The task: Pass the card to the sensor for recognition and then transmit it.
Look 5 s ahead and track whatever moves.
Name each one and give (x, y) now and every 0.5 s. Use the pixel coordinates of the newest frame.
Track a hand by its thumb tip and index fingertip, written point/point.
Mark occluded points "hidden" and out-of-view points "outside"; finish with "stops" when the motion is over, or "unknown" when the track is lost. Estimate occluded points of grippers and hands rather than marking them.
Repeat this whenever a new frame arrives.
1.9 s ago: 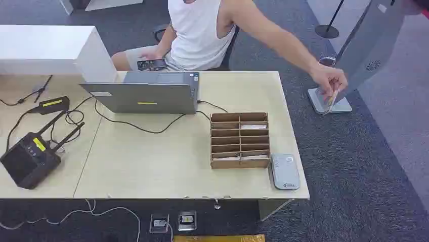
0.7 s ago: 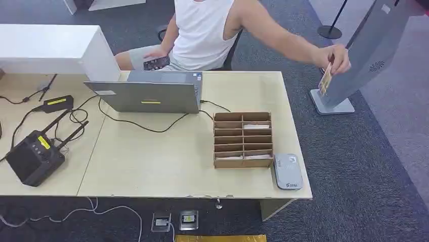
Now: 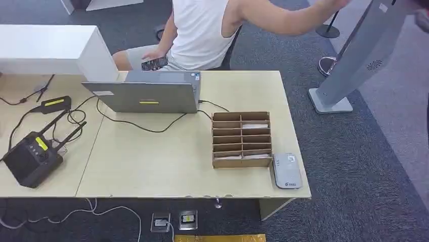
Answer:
tan printed card: hidden (323, 47) (318, 49) (317, 53) (322, 88) (325, 123) (316, 149) (310, 154) (301, 162) (294, 165) (291, 163)
black smartphone: (154, 64) (156, 63) (156, 63) (155, 63) (152, 54) (151, 52) (149, 60) (153, 66) stops
human hand on the left: (142, 57)/(147, 68) (143, 57)/(149, 68) (143, 57)/(149, 68) (143, 56)/(148, 68) (139, 47)/(142, 58) (138, 44)/(140, 55) (146, 53)/(145, 64) (153, 61)/(150, 68) stops
human hand on the right: outside (318, 45)/(325, 41) (309, 50)/(317, 46) (301, 54)/(308, 49) (214, 56)/(215, 59) (159, 58)/(157, 64) (158, 58)/(148, 67) (163, 61)/(156, 70) stops
five-fingered robot hand: outside (338, 44)/(344, 7) (329, 52)/(330, 29) (322, 56)/(319, 46) (324, 91)/(322, 82) (325, 126)/(323, 118) (317, 152)/(316, 144) (311, 156)/(310, 148) (302, 164)/(299, 156) (294, 166)/(291, 158) (292, 165)/(288, 157)

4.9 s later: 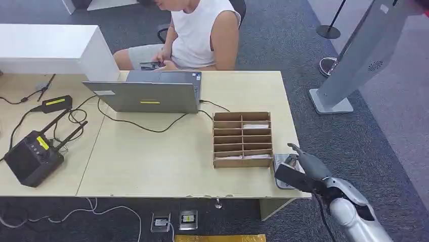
tan printed card: (291, 165) (292, 156) (320, 87) (325, 31) (308, 27) (270, 56) (236, 86) stops
human hand on the right: (164, 61)/(153, 70) (163, 61)/(154, 70) (163, 60)/(156, 69) (255, 46)/(265, 56) (290, 38)/(304, 45) (269, 50)/(276, 55) (243, 78)/(247, 82) (185, 59)/(175, 71) (168, 59)/(160, 69) (167, 63)/(161, 69) (166, 64)/(162, 70)
five-fingered robot hand: (292, 166)/(288, 158) (293, 158)/(289, 151) (320, 90)/(315, 82) (327, 33)/(320, 25) (310, 30)/(303, 23) (293, 49)/(289, 31) (287, 59)/(300, 18) (286, 77)/(306, 42) (275, 126)/(289, 91) (269, 160)/(277, 121) (268, 168)/(274, 129)

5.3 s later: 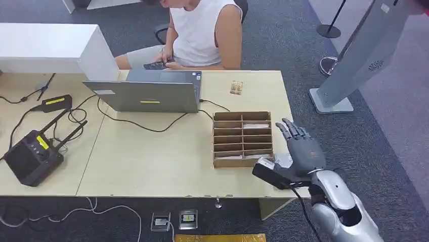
white card: (257, 158) (257, 158) (257, 158) (257, 158) (257, 158) (257, 158) (258, 158) (265, 141) (299, 55) (307, 33) (296, 54)
human hand on the right: (166, 64)/(162, 70) (166, 64)/(162, 70) (166, 64)/(162, 70) (168, 61)/(161, 69) (166, 62)/(161, 69) (167, 60)/(161, 69) (167, 61)/(160, 69) (167, 60)/(161, 68) (172, 50)/(163, 63) (196, 54)/(191, 65) (233, 67)/(234, 73)
five-fingered robot hand: (269, 162)/(276, 124) (267, 167)/(271, 128) (267, 166)/(272, 128) (266, 164)/(270, 128) (263, 164)/(265, 131) (261, 164)/(260, 137) (260, 162)/(259, 146) (267, 144)/(266, 136) (304, 58)/(301, 49) (311, 37)/(308, 28) (298, 59)/(295, 50)

